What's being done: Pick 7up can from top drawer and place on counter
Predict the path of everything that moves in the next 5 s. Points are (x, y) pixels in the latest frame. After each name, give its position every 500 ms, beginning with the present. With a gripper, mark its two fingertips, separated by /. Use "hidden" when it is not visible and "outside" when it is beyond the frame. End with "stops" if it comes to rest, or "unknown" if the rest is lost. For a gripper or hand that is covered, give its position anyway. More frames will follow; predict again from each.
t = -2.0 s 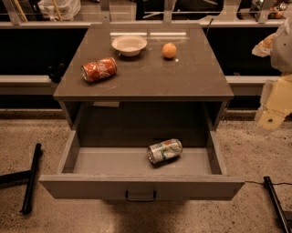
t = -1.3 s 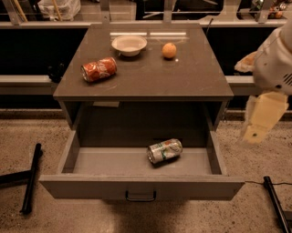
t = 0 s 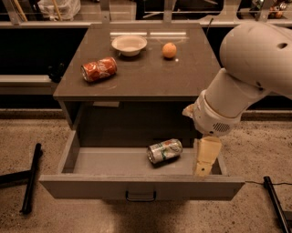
robot gripper with yellow fingers: (199, 177)/(184, 113) (188, 173)/(176, 112) (180, 167)/(169, 110) (174, 165)/(163, 109) (168, 164)/(156, 111) (168, 167)/(156, 116) (168, 171)/(155, 120) (168, 175)/(155, 124) (168, 175)/(155, 126) (168, 175)/(155, 126) (171, 169)/(160, 122)

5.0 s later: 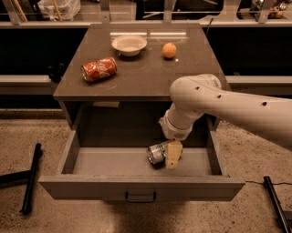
silver and green 7up can: (165, 152) (165, 152) (165, 152) (165, 152) (165, 152) (165, 152) (165, 152) (170, 151) (177, 145) (185, 139) (190, 123)
robot gripper with yellow fingers: (171, 169)/(160, 122) (171, 165)/(161, 117) (169, 166)/(159, 117) (166, 169)/(155, 120) (165, 173)/(153, 125) (166, 172)/(156, 132) (164, 164)/(159, 143) (168, 162)/(164, 141) (176, 157)/(172, 134) (184, 152)/(179, 128) (188, 137)/(185, 113)

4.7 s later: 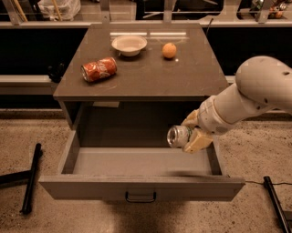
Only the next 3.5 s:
silver and green 7up can: (187, 137) (192, 116) (197, 93) (198, 80) (196, 74) (191, 73) (187, 73) (183, 74)
robot gripper with yellow fingers: (186, 151)/(182, 126) (189, 130)/(187, 106) (191, 105)/(190, 82) (191, 90)/(193, 70) (188, 85)/(191, 65) (183, 83)/(187, 63) (182, 87)/(188, 56) (182, 92)/(190, 49)

